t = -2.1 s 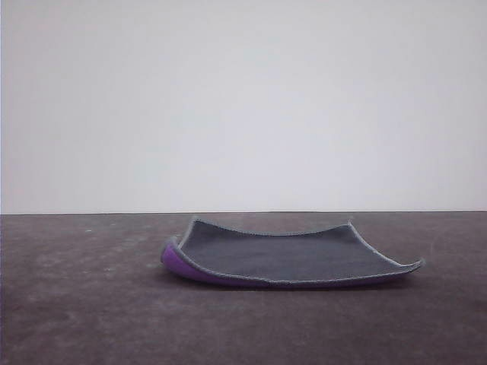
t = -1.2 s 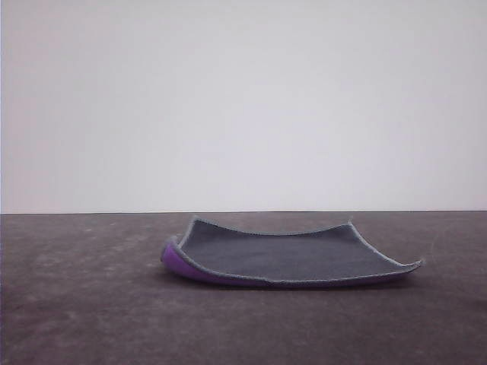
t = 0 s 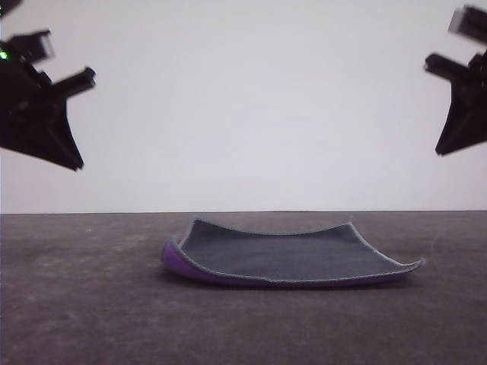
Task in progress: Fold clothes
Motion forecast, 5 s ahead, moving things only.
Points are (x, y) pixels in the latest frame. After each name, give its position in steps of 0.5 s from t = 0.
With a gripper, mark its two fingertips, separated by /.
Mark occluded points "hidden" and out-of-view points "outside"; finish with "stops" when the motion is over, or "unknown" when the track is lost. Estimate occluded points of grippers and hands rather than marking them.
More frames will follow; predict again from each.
robot's left gripper: (73, 154)/(74, 154) (82, 174)/(97, 168) (87, 174)/(110, 163) (145, 203)/(163, 191) (189, 237)/(206, 225) (206, 236)/(222, 224) (206, 235)/(222, 223) (214, 229)/(214, 229) (210, 231)/(210, 231) (201, 215)/(201, 215) (190, 221)/(190, 221)
robot's right gripper: (437, 142)/(438, 142) (421, 159)/(435, 166) (406, 153)/(442, 171) (362, 182)/(390, 203) (344, 215)/(369, 236) (327, 215)/(349, 234) (330, 217)/(345, 230) (338, 225)/(338, 225) (342, 216)/(343, 217) (361, 206)/(361, 207) (375, 206)/(375, 207)

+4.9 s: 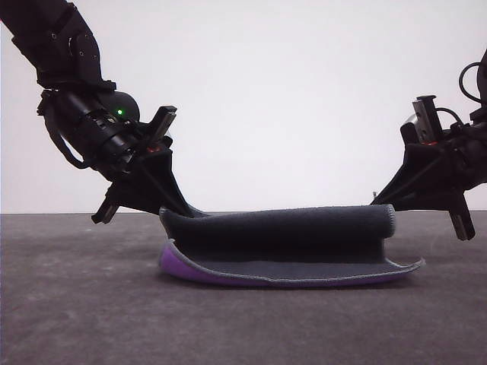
purple and grey cloth: (284, 246) (287, 259) (288, 263) (288, 263) (288, 263) (288, 263) (287, 263) (282, 261) (260, 254) (234, 244) (225, 249)
robot's left gripper: (191, 220)/(191, 220) (187, 228)/(200, 210) (184, 220)/(198, 198) (129, 111)/(146, 99) (36, 92)/(57, 81) (11, 130)/(33, 120) stops
robot's right gripper: (373, 206)/(374, 207) (373, 200)/(378, 213) (383, 169)/(395, 202) (443, 67)/(463, 90) (471, 109)/outside (402, 225)/(427, 252) (368, 241)/(392, 267) (378, 253)/(378, 253) (280, 217)/(280, 217) (217, 197)/(217, 197) (178, 194)/(190, 212)

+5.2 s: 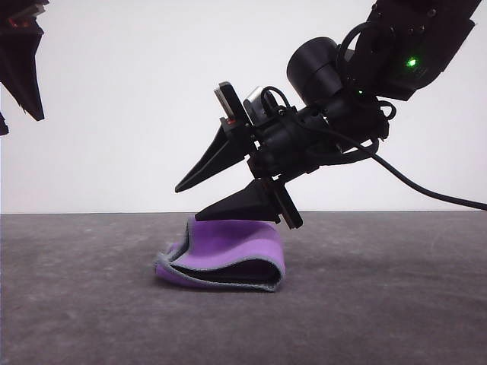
robot's left gripper: (11, 130)/(34, 120) (11, 130)/(34, 120) (5, 130)/(28, 120) (16, 125)/(17, 125) (15, 126)/(17, 125) (12, 126)/(13, 126) outside outside stops
robot's right gripper: (176, 191)/(190, 212) (280, 167)/(299, 181) (462, 103)/(483, 110) outside outside outside outside outside outside outside outside

